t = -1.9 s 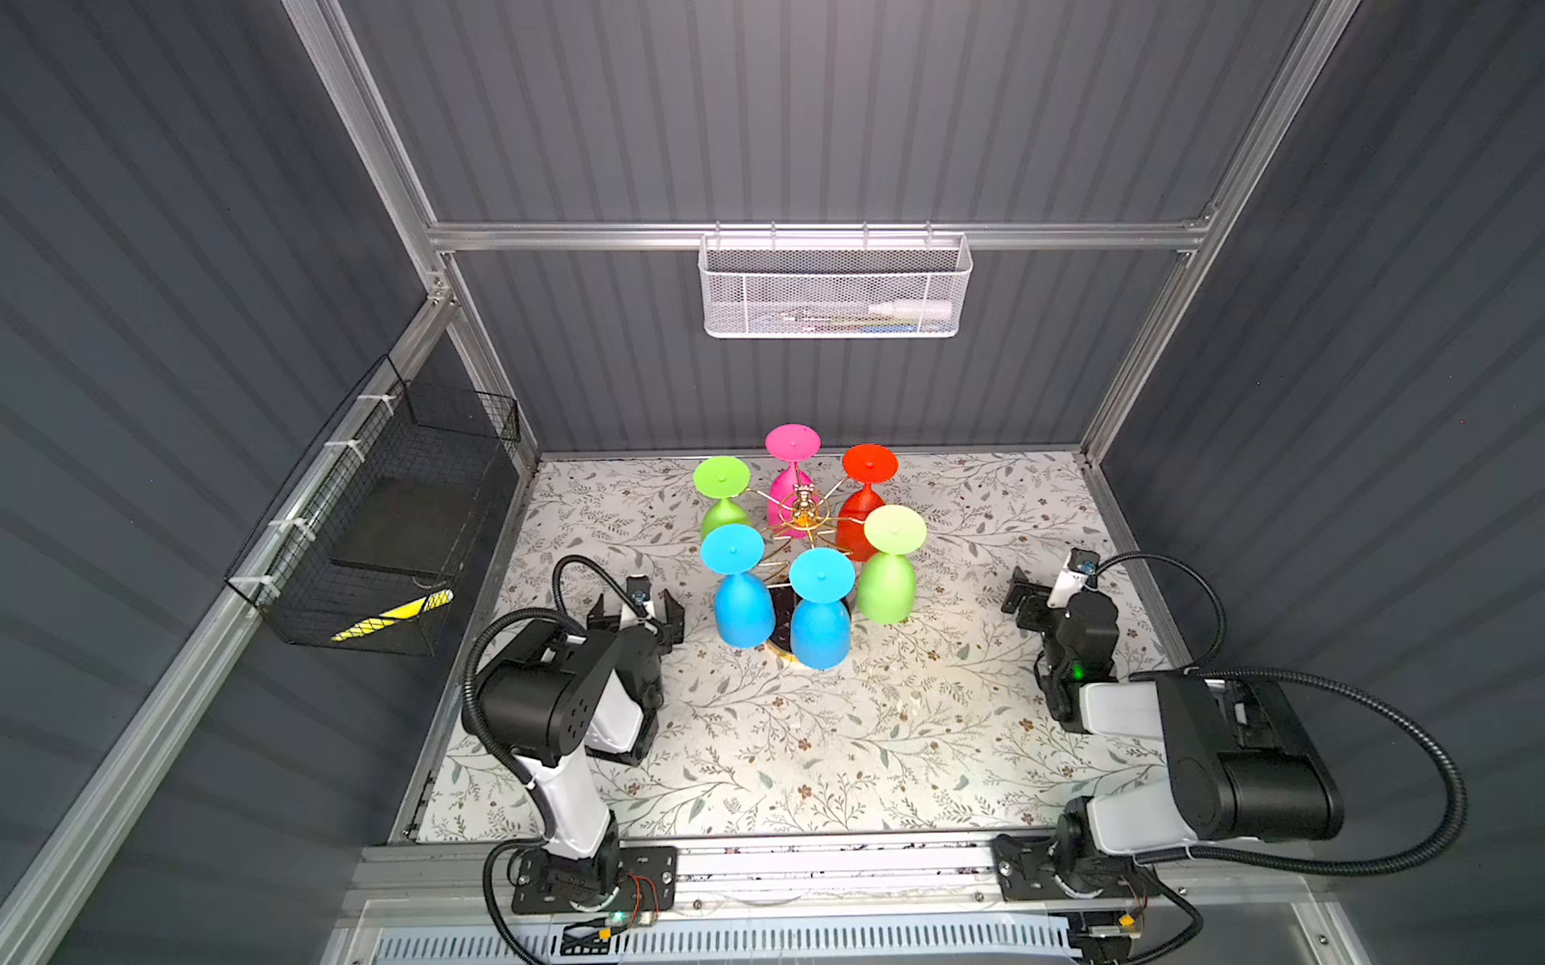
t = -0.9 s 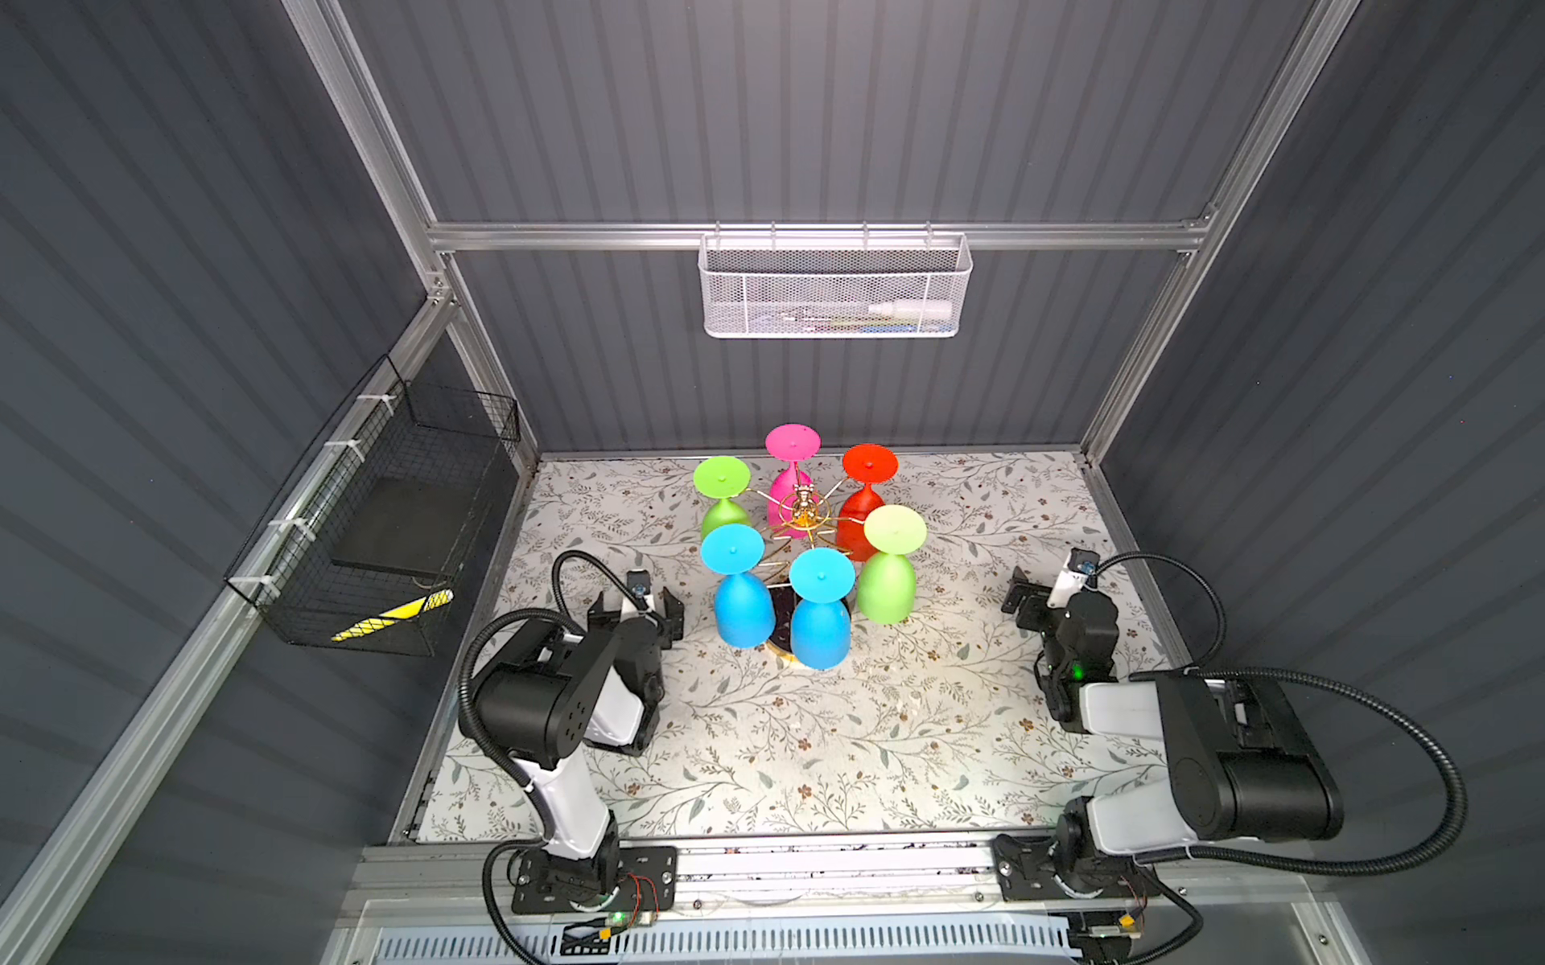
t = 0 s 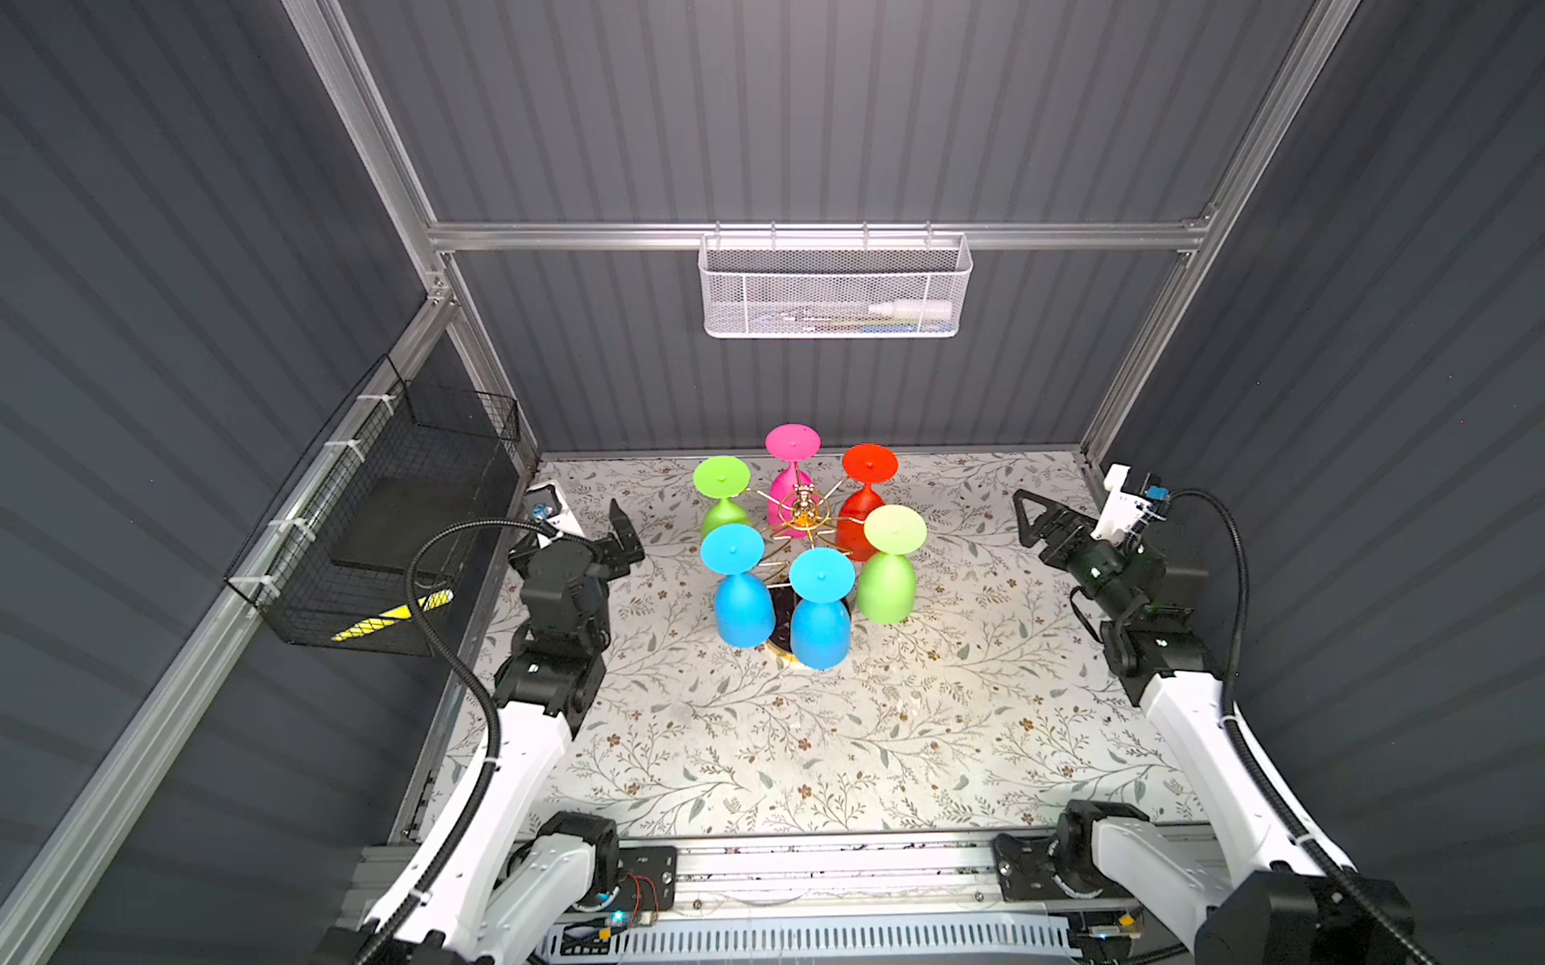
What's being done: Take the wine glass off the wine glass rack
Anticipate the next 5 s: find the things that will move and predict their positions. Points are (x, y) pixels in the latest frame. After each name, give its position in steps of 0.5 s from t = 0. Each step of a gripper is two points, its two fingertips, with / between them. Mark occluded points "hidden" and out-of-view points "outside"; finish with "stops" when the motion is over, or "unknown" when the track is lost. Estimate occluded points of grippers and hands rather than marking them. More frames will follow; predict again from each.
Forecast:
green plastic wine glass: (888, 569) (888, 569) (888, 569) (888, 567) (890, 551) (883, 548) (876, 550) (867, 552) (857, 548) (862, 552) (889, 565)
robot's left gripper: (543, 525)/(614, 504) (545, 494)/(621, 478) stops
robot's right gripper: (1018, 494)/(1056, 506) (962, 510)/(976, 516) (913, 525)/(926, 533) (906, 528)/(912, 533) (908, 524)/(909, 525) (904, 519)/(904, 519) (897, 523)/(897, 523) (881, 517)/(882, 518) (872, 515)/(872, 515) (881, 522)/(881, 522) (897, 537)/(898, 537)

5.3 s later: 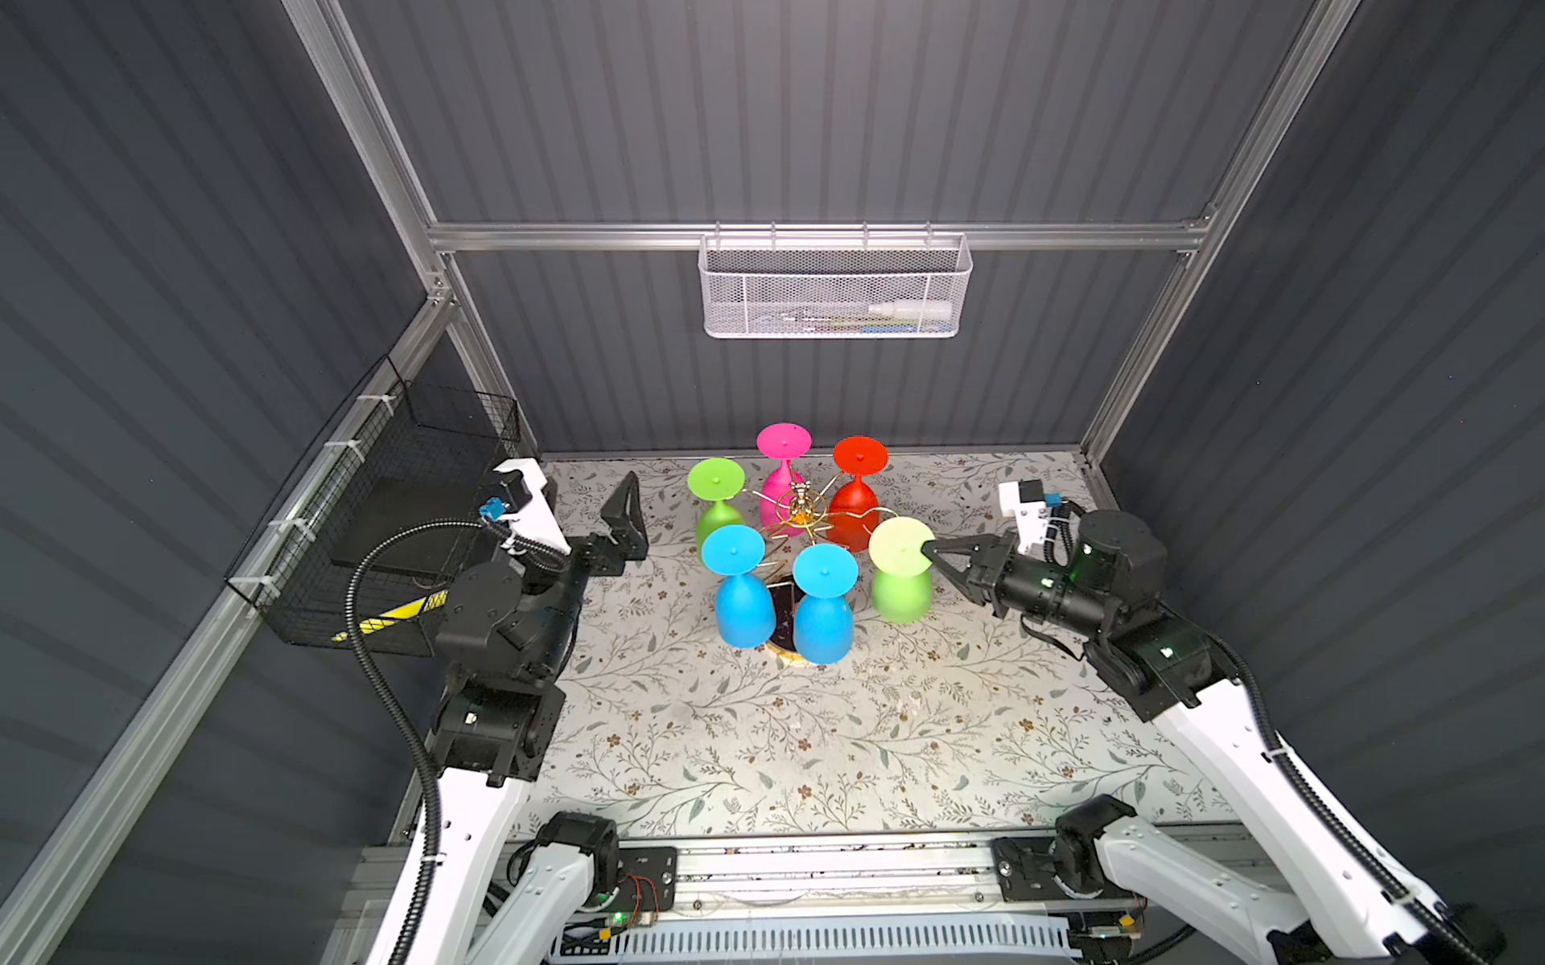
green plastic wine glass: (903, 572) (975, 511) (961, 422) (888, 432) (869, 443) (876, 446) (880, 442) (867, 435) (843, 429) (831, 429) (844, 427)
robot's left gripper: (558, 480)/(635, 476) (639, 453)/(704, 481) (766, 460)/(813, 520) (809, 449)/(854, 518) (799, 429)/(851, 501) (771, 413)/(817, 471) (796, 404)/(816, 420) (819, 415)/(826, 429) (821, 424)/(828, 436) (825, 432)/(826, 434) (829, 418)/(829, 418)
robot's right gripper: (923, 545)/(923, 546) (997, 499)/(997, 499) (989, 425)/(989, 426) (922, 433)/(922, 433) (905, 446)/(905, 446) (905, 446)/(905, 446) (907, 447)/(907, 446) (900, 439)/(900, 439) (867, 432)/(867, 432) (857, 434)/(857, 433) (887, 450)/(905, 430)

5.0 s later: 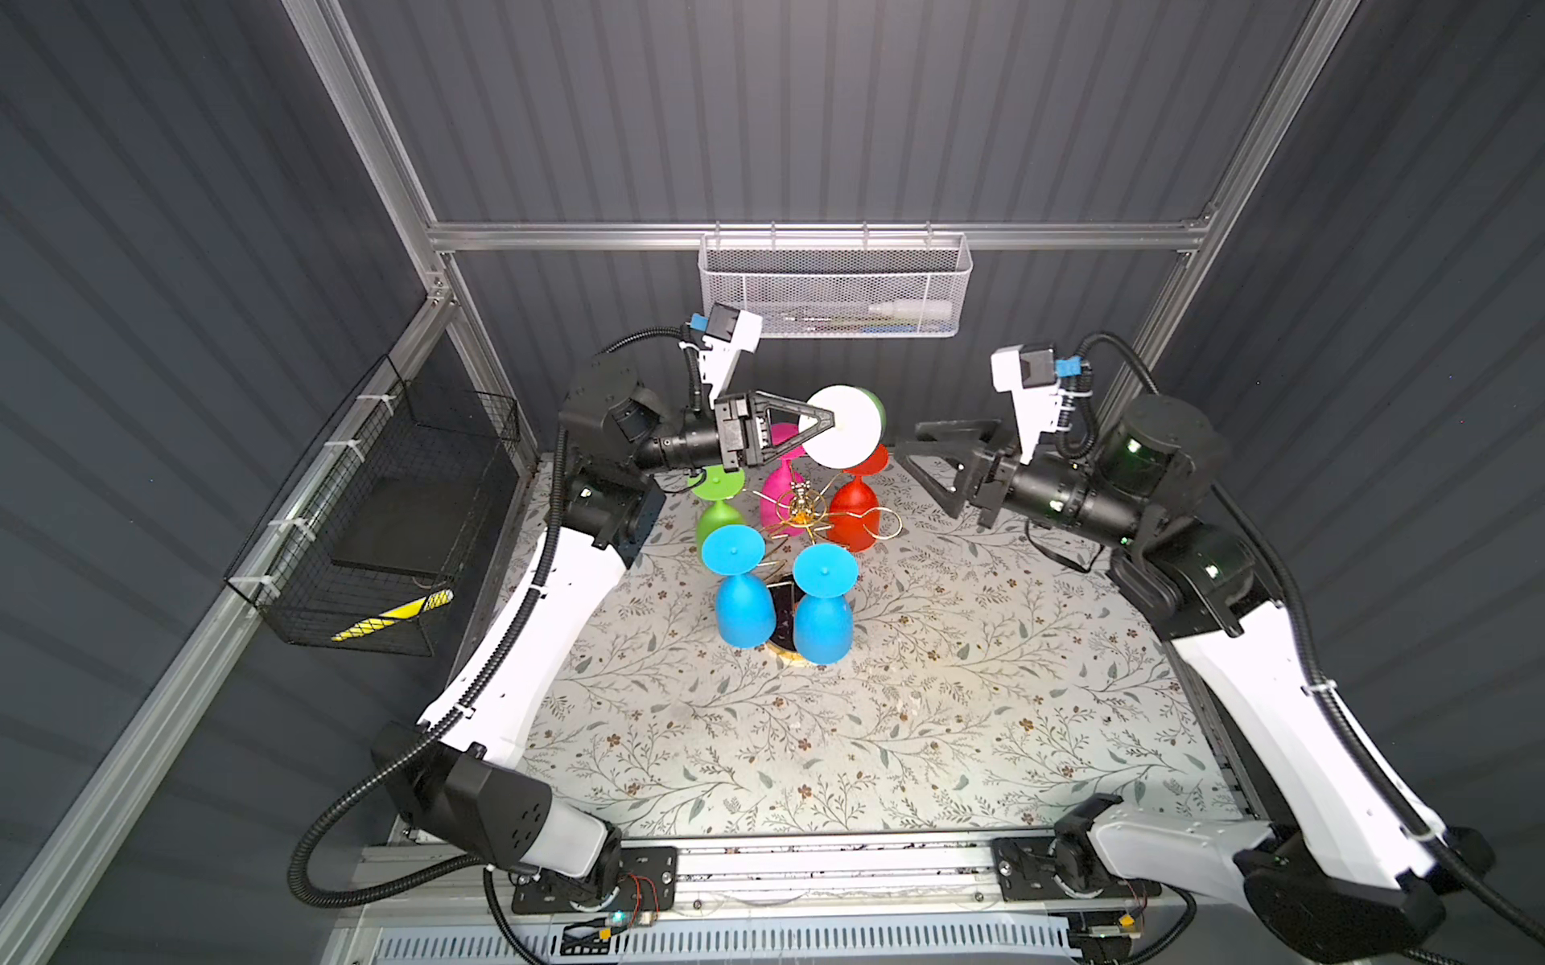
green plastic wine glass: (845, 427) (850, 425) (847, 422) (850, 420) (845, 417) (850, 417) (886, 434) (898, 446) (905, 458) (889, 468) (873, 478)
robot's left gripper: (829, 417)/(829, 417) (831, 412)/(831, 412) (830, 408)/(830, 408) (828, 403)/(827, 403) (827, 401)/(827, 401) (827, 401)/(826, 398) (826, 408)/(826, 406) (786, 401)/(816, 440) (818, 409)/(844, 459) (819, 407)/(842, 450) (828, 425)/(837, 443)
robot's right gripper: (894, 453)/(914, 430) (894, 485)/(946, 428) (851, 485)/(891, 417) (839, 457)/(881, 390) (829, 452)/(868, 389) (830, 457)/(865, 403) (863, 477)/(900, 434) (902, 486)/(943, 450) (888, 514)/(927, 481) (866, 523)/(903, 490) (857, 530)/(893, 497)

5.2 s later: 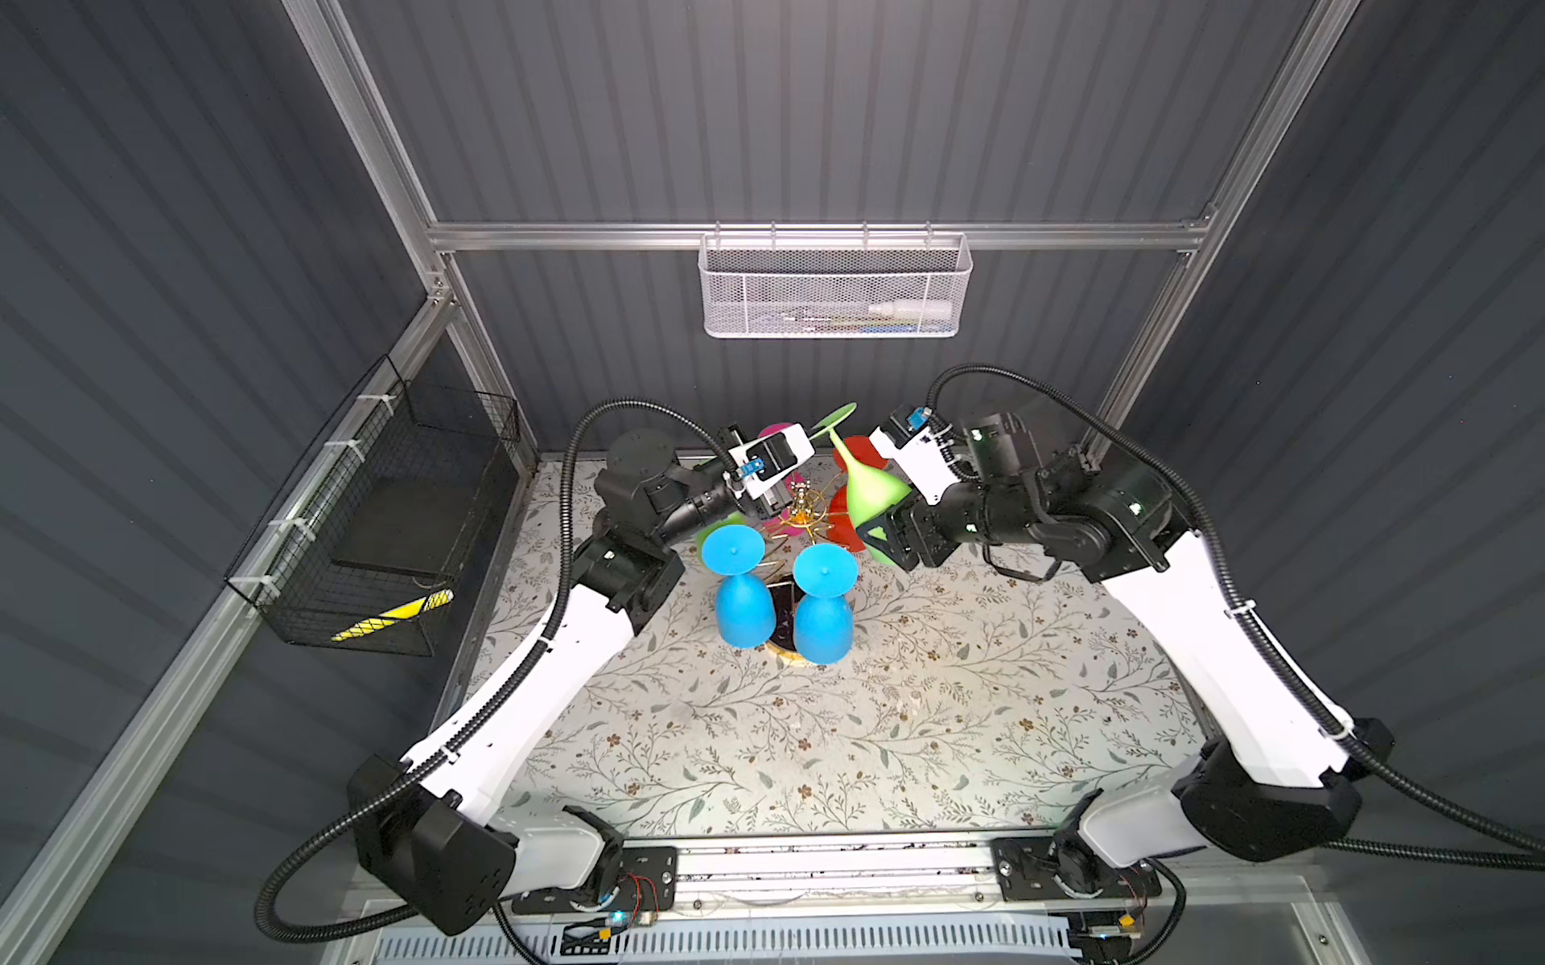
green plastic wine glass: (867, 482) (873, 471) (870, 460) (870, 459) (875, 460) (899, 451) (978, 424) (955, 447) (932, 468) (912, 490) (908, 497)
robot's left gripper: (827, 431)/(828, 434) (804, 421)/(807, 424) (786, 427)/(788, 428) (788, 433)/(790, 434) (790, 437)/(792, 438) (780, 433)/(798, 441) (714, 431)/(772, 450) (649, 442)/(724, 456) (614, 471)/(693, 482) (600, 478)/(680, 486) (595, 481)/(676, 488)
robot's right gripper: (856, 528)/(893, 497) (870, 517)/(923, 475) (972, 481)/(1024, 461) (930, 473)/(962, 464) (910, 461)/(918, 459) (920, 458)/(920, 458) (1037, 426)/(1038, 426) (997, 454)/(998, 454) (963, 459)/(964, 459) (938, 479)/(939, 479) (930, 489)/(938, 488)

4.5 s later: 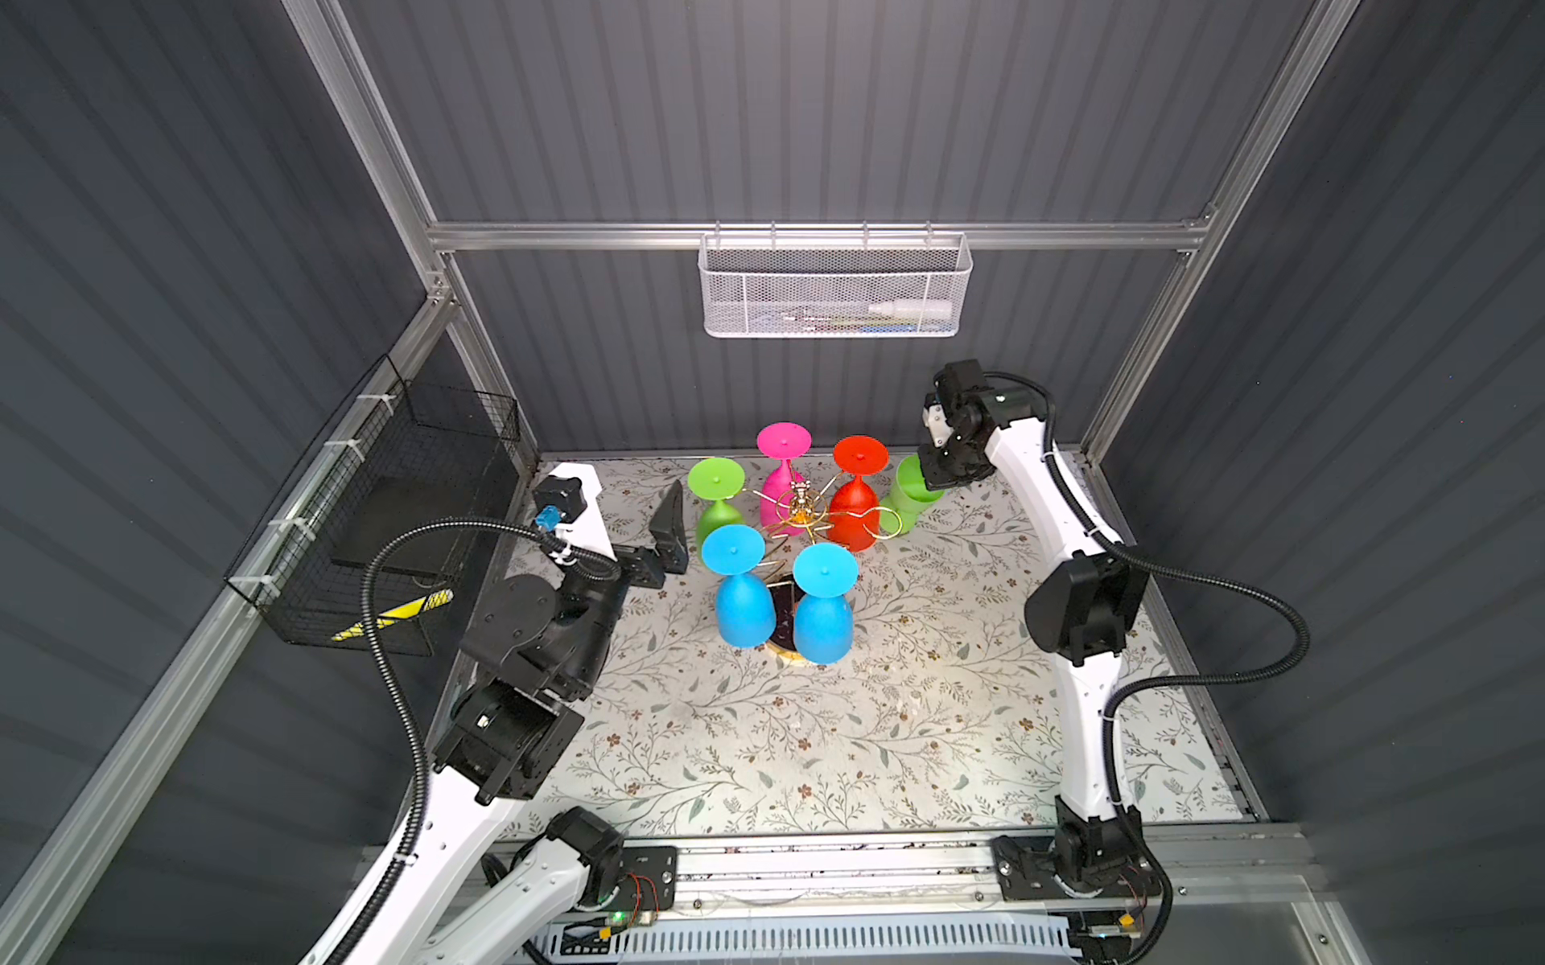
blue plastic wine glass: (823, 603) (823, 603) (823, 603) (823, 603) (823, 603) (823, 603) (823, 603) (822, 600) (822, 595) (821, 585) (816, 573)
robot's left gripper: (600, 478)/(680, 486) (595, 481)/(676, 488) (592, 482)/(674, 488) (585, 484)/(668, 489) (587, 492)/(669, 496) (589, 500)/(669, 502) (581, 503)/(661, 503) stops
robot's right gripper: (938, 479)/(939, 479) (930, 489)/(938, 488) (918, 484)/(936, 482) (950, 446)/(972, 449) (960, 496)/(975, 501) (892, 549)/(903, 554) (843, 555)/(853, 561) (838, 556)/(842, 558) (840, 555)/(840, 555) (842, 547)/(842, 547) (838, 534)/(838, 534)

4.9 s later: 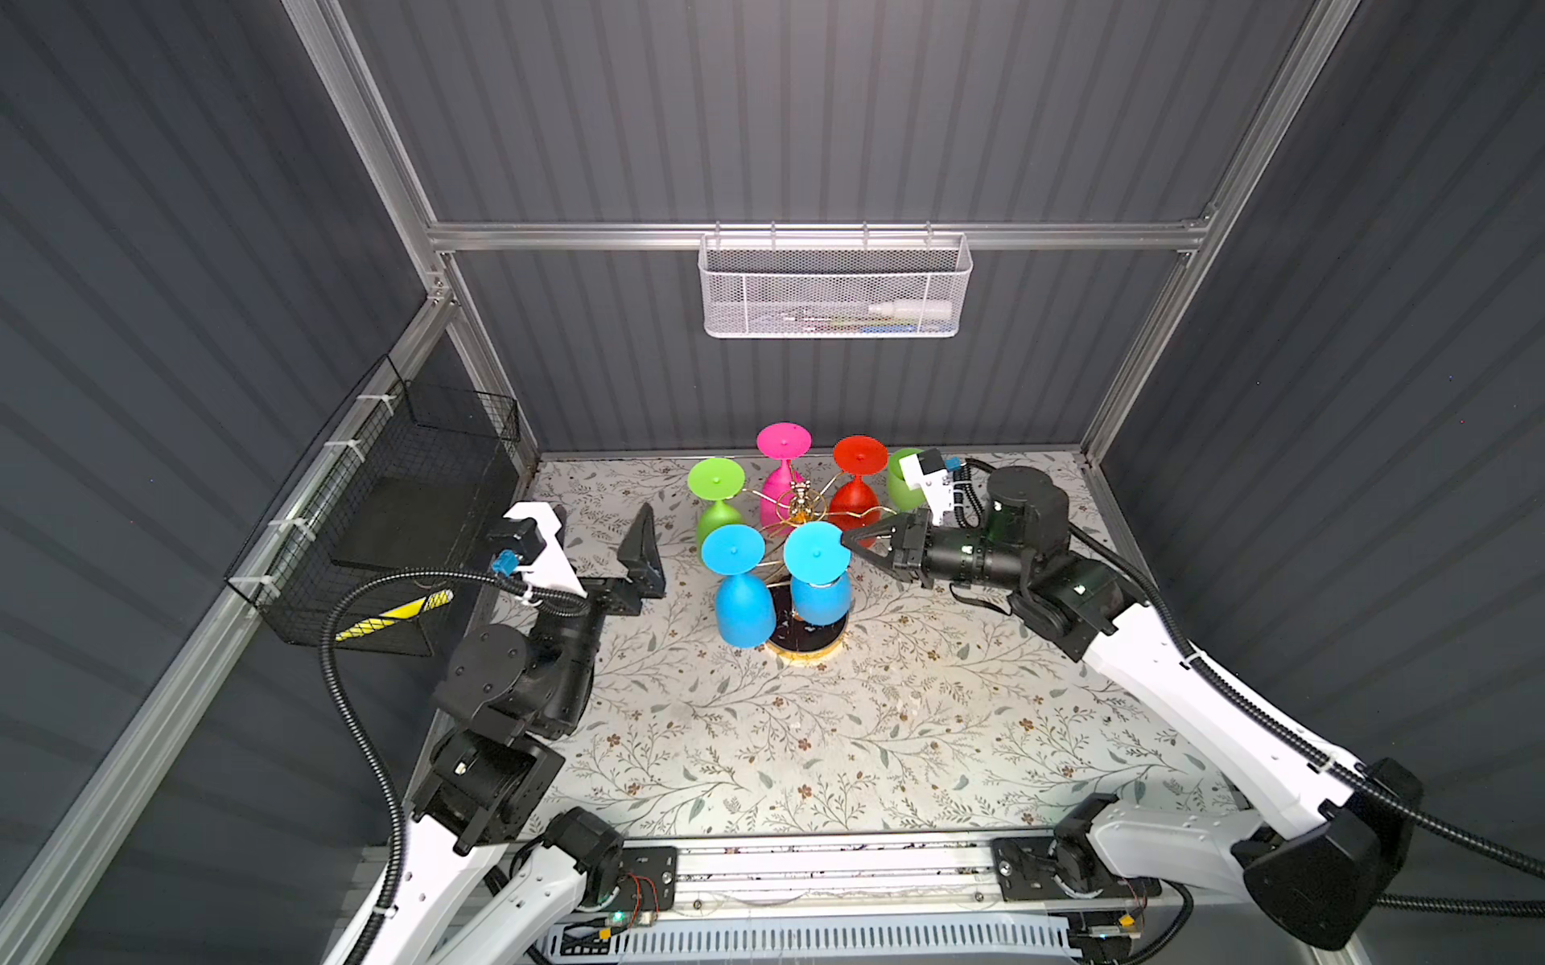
blue plastic wine glass: (818, 574) (807, 568) (796, 561) (808, 574) (835, 587) (861, 600) (888, 568) (908, 531) (895, 520) (882, 509) (869, 506)
robot's left gripper: (571, 507)/(653, 508) (571, 507)/(653, 508) (571, 507)/(653, 508) (571, 508)/(653, 508) (585, 506)/(663, 504) (599, 502)/(675, 500) (667, 467)/(725, 477) (800, 460)/(830, 483) (849, 479)/(861, 497) (861, 490)/(869, 503) (868, 495)/(870, 499)
robot's right gripper: (841, 536)/(841, 536) (830, 524)/(831, 524) (818, 517)/(818, 517) (811, 541)/(811, 541) (838, 564)/(838, 564) (876, 575)/(876, 575) (927, 528)/(927, 528) (930, 505)/(930, 505) (926, 498)/(927, 498) (917, 487)/(917, 487) (892, 485)/(892, 485)

